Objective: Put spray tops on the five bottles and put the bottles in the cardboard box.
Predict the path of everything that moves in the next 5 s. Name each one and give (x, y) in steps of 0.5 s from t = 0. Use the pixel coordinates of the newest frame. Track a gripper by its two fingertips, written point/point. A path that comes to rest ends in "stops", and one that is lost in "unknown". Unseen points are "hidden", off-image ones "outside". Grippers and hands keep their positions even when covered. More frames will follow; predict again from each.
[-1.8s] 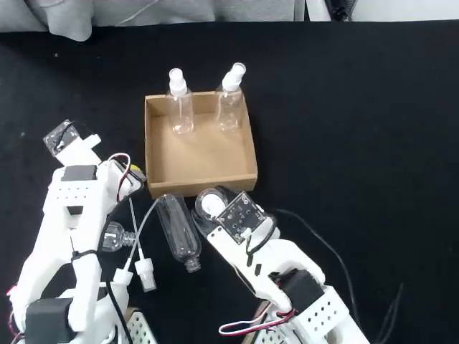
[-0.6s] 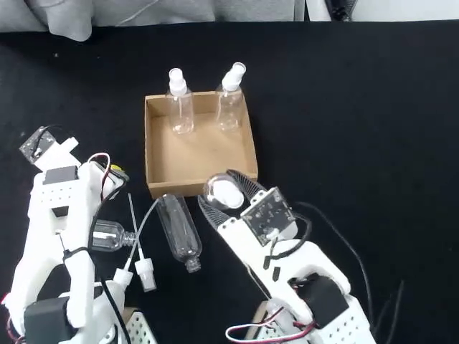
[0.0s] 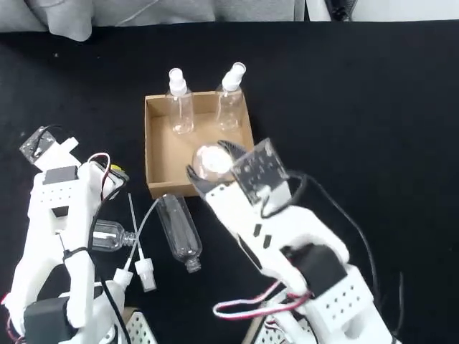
clear bottle with white spray top: (212, 163) (194, 138) (178, 125) (174, 126) (171, 126) (168, 127) (166, 126) (167, 127) (169, 128) (176, 134) (178, 135)
right gripper: (188, 167)/(219, 141) (169, 140)/(201, 120) (157, 131)/(188, 115) (153, 130)/(185, 115) (149, 128)/(181, 116) (147, 128)/(179, 117) (146, 128)/(178, 118) (147, 128)/(178, 118) (149, 128)/(180, 118) (153, 133)/(188, 126) (156, 137)/(191, 130)

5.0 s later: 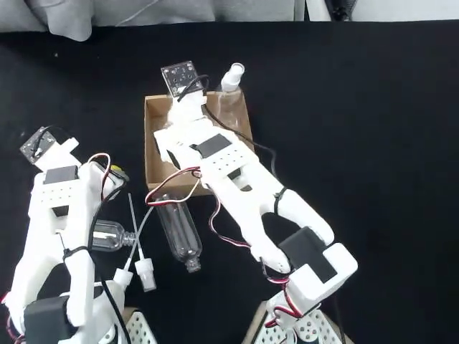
clear plastic bottle: (179, 231) (179, 231) (179, 231) (179, 231) (179, 231) (179, 231) (178, 232) (177, 233) (175, 236) (172, 238) (187, 233)
right gripper: (156, 137)/(191, 130) (162, 144)/(196, 138) (166, 148)/(200, 143) (170, 151)/(207, 144) (168, 170)/(202, 161) (165, 194)/(196, 180) (161, 218)/(189, 201) (155, 242)/(183, 224) (156, 243)/(182, 225) (157, 244)/(180, 226) (173, 232)/(199, 224)

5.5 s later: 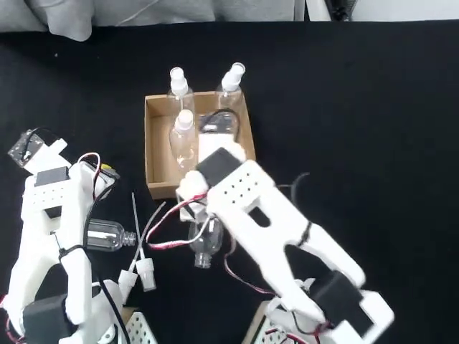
clear plastic bottle: (207, 226) (237, 217) (260, 216) (268, 223) (269, 219) (265, 214) (261, 214) stops
right gripper: (192, 217)/(222, 220) (229, 204)/(252, 219) (257, 200)/(273, 224) (265, 206)/(277, 232) (266, 204)/(278, 229) (265, 199)/(277, 226) (266, 195)/(280, 226) (267, 193)/(290, 220) (266, 201)/(298, 208) (271, 211)/(299, 201) (276, 221)/(300, 193)

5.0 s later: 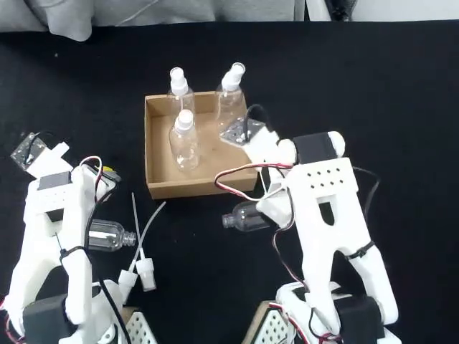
clear plastic bottle: (261, 214) (261, 214) (261, 214) (261, 214) (261, 215) (261, 216) (261, 220) (265, 229) (251, 227) (235, 215) (238, 202)
left gripper: (81, 220)/(103, 199) (81, 220)/(103, 199) (81, 220)/(103, 199) (81, 220)/(103, 199) (81, 220)/(103, 199) (81, 220)/(103, 199) (81, 220)/(103, 199) (81, 220)/(104, 198) (83, 224)/(108, 192) (80, 222)/(110, 187) (84, 231)/(122, 202)
right gripper: (276, 221)/(300, 193) (280, 225)/(296, 192) (280, 228)/(287, 192) (270, 232)/(272, 196) (266, 233)/(266, 198) (263, 234)/(261, 200) (262, 234)/(260, 206) (267, 244)/(265, 215) (249, 242)/(260, 215) (229, 229)/(248, 205) (227, 213)/(250, 193)

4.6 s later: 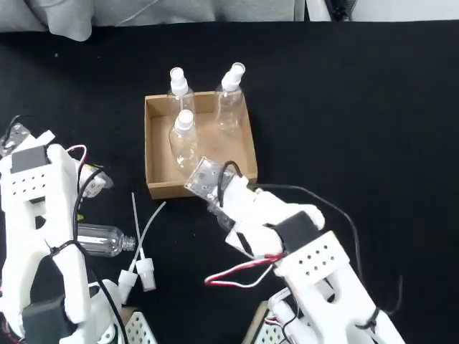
clear plastic bottle: (232, 213) (239, 199) stops
clear plastic bottle: (92, 240) (92, 240) (92, 240) (92, 240) (92, 240) (92, 240) (92, 240) (91, 239) (90, 239) hidden (67, 233)
white spray top with tube: (141, 256) (141, 256) (141, 256) (141, 256) (141, 256) (145, 255) (155, 252) (137, 257) (125, 258) (110, 263) (105, 274)
white spray top with tube: (134, 265) (134, 265) (134, 265) (134, 265) (134, 265) (136, 266) (142, 268) (129, 272) (120, 274) (105, 278) (97, 287)
left gripper: (79, 221)/(110, 186) (85, 233)/(125, 206) (104, 250)/(147, 228) (117, 258)/(162, 245) (126, 262)/(168, 250) (135, 260)/(168, 251) (144, 251)/(154, 250) (128, 250)/(137, 246) (112, 251)/(120, 244) (75, 253)/(82, 243) (34, 261)/(40, 250)
right gripper: (225, 226)/(245, 204) (228, 210)/(251, 190) stops

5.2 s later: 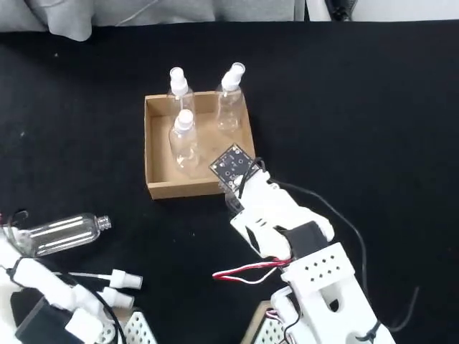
left gripper: (22, 267)/(26, 254) (4, 271)/(9, 251) (4, 271)/(11, 247) (4, 272)/(14, 244) (10, 263)/(25, 238) (25, 241)/(47, 229) (45, 235)/(72, 233) (70, 254)/(103, 255) (95, 272)/(133, 277) (103, 275)/(137, 285) (107, 274)/(134, 290)

